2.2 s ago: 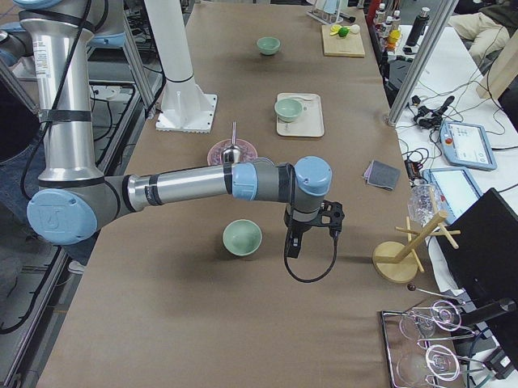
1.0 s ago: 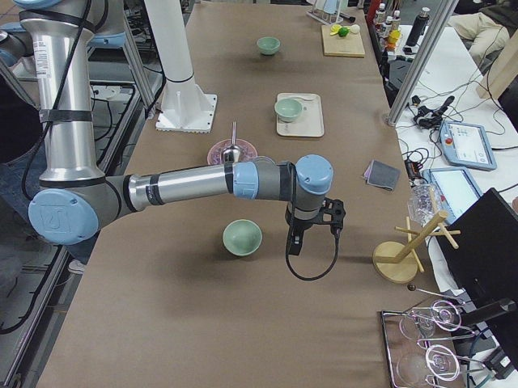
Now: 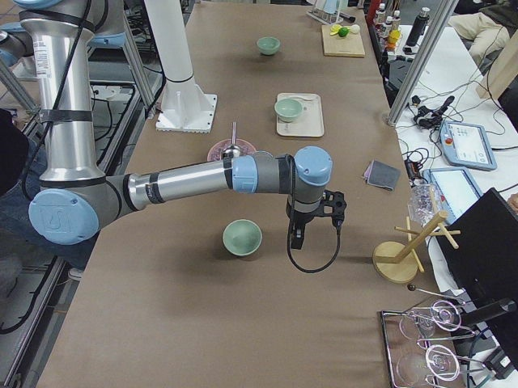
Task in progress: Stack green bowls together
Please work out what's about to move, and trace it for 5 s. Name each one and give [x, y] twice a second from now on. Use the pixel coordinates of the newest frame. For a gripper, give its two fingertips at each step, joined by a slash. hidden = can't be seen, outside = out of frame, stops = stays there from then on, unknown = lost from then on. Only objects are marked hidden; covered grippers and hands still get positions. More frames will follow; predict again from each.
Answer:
green bowl: [269, 46] [269, 46] [269, 46] [269, 46] [269, 46] [269, 46] [269, 46] [274, 46] [281, 47] [289, 47] [299, 48]
robot's left gripper: outside/[300, 1] outside/[301, 1] outside/[301, 1] [302, 10]/[302, 16] [290, 25]/[290, 30] [275, 36]/[274, 40] [270, 41]/[270, 43] [268, 42]/[268, 42] [269, 42]/[269, 42] [288, 45]/[288, 45] [298, 44]/[298, 44]
robot's right gripper: [297, 217]/[295, 245] [298, 216]/[297, 243] [303, 208]/[303, 235] [305, 207]/[306, 233] [303, 205]/[303, 231] [302, 204]/[302, 231] [302, 204]/[302, 231] [302, 204]/[302, 231] [301, 207]/[300, 234] [287, 225]/[288, 251] [257, 238]/[260, 265]

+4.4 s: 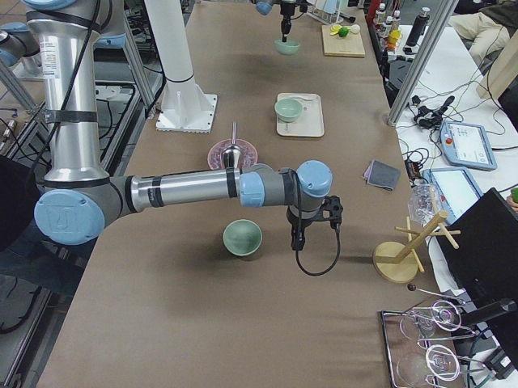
green bowl: [287, 47] [297, 48] [306, 49] [306, 51] [306, 53] [303, 57] [299, 69] [293, 83] [288, 97] [289, 102] [289, 104]
green bowl: [242, 238] [242, 238] [242, 238] hidden hidden [248, 226] [255, 220] [265, 212] [274, 205] [274, 205] [287, 185]
robot's left gripper: [285, 45]/[285, 45] [296, 43]/[297, 43] [300, 48]/[300, 48] [300, 50]/[300, 50] [299, 49]/[300, 49] [299, 51]/[299, 51] [288, 68]/[289, 68] [287, 85]/[287, 85] [285, 93]/[285, 93] [287, 95]/[287, 95] [287, 90]/[290, 92]
robot's right gripper: [292, 220]/[293, 247] [262, 237]/[265, 264] [245, 239]/[248, 264] [240, 243]/[243, 266] [240, 254]/[241, 263] [246, 251]/[246, 252] [260, 234]/[260, 235] [270, 229]/[270, 230] [274, 226]/[274, 227] [275, 226]/[275, 227] [281, 217]/[281, 218]

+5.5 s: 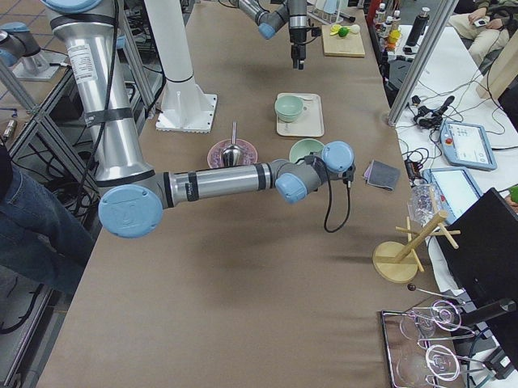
green bowl: [308, 154] [302, 136] [296, 118] [290, 100] [289, 94] [289, 96] [289, 100] stops
robot's left gripper: [295, 71]/[300, 72] [303, 52]/[307, 52] [303, 42]/[307, 42] [303, 42]/[307, 43] [303, 44]/[307, 45] [303, 44]/[307, 45] [303, 45]/[307, 46] [303, 45]/[307, 46] [304, 44]/[308, 46] [320, 21]/[324, 23] outside
robot's right gripper: [307, 176]/[307, 177] [307, 134]/[307, 135] [295, 121]/[295, 122] [290, 114]/[290, 115] [290, 110]/[290, 111] [290, 110]/[290, 111] [291, 109]/[291, 110] [295, 104]/[296, 111] [304, 95]/[304, 114] [329, 115]/[327, 135] [334, 172]/[337, 193]

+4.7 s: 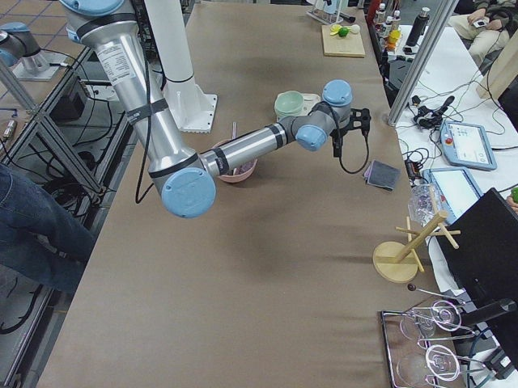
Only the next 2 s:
robot's left gripper: [324, 6]/[328, 10] outside outside/[310, 6] [303, 1]/[306, 7] outside
robot's right gripper: [337, 132]/[336, 153] [327, 194]/[331, 216] [305, 234]/[308, 260] [301, 243]/[303, 270] [300, 241]/[304, 270]

